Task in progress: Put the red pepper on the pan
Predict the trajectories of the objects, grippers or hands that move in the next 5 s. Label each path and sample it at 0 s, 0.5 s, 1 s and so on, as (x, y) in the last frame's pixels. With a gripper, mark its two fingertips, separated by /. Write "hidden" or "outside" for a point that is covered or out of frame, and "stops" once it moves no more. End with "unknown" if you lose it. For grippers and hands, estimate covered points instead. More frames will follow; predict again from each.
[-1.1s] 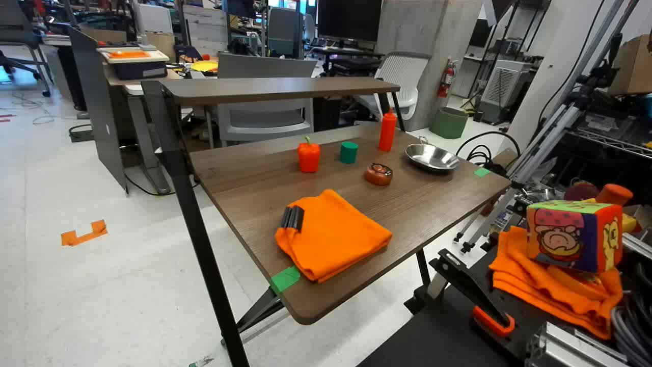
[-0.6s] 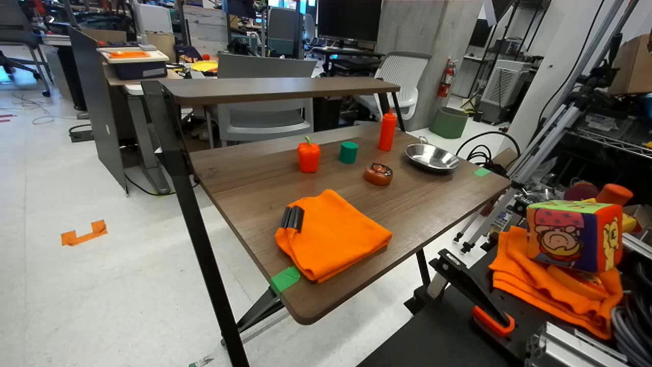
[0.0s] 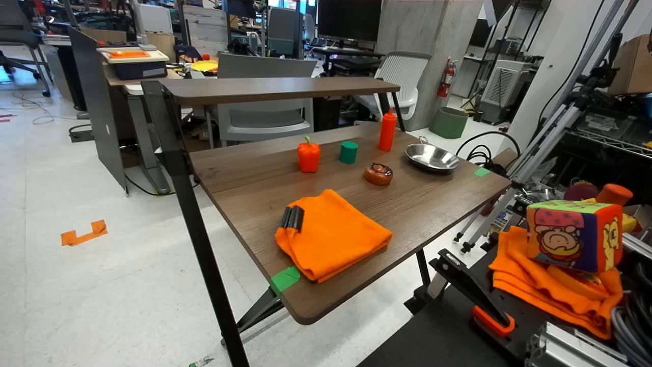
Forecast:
red bell pepper: (309, 156) (309, 156) (309, 156) (309, 156) (309, 156) (309, 156) (309, 156) (309, 156) (308, 153) (307, 143) (305, 93)
gripper: outside outside outside (416, 40)/(365, 30) (375, 80)/(327, 75) (349, 107)/(301, 107) (341, 124)/(297, 127) (340, 139)/(299, 144) (334, 154)/(306, 159) (322, 146)/(302, 150) (325, 92)/(302, 95)

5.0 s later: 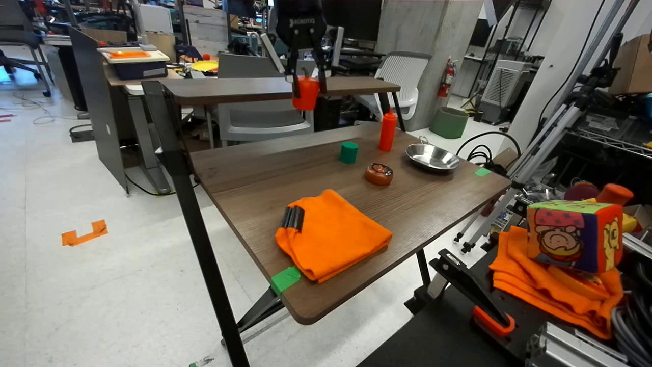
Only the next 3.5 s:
red bell pepper: (305, 93) (385, 107) (466, 120) (475, 131) (450, 130) (426, 139) (417, 147) (424, 153)
gripper: (325, 92)/(302, 95) (405, 81)/(382, 85) (488, 117)/(467, 120) (494, 138)/(474, 140) (464, 129)/(445, 131) (435, 144)/(417, 146) (431, 148)/(413, 149) (448, 152)/(417, 154)

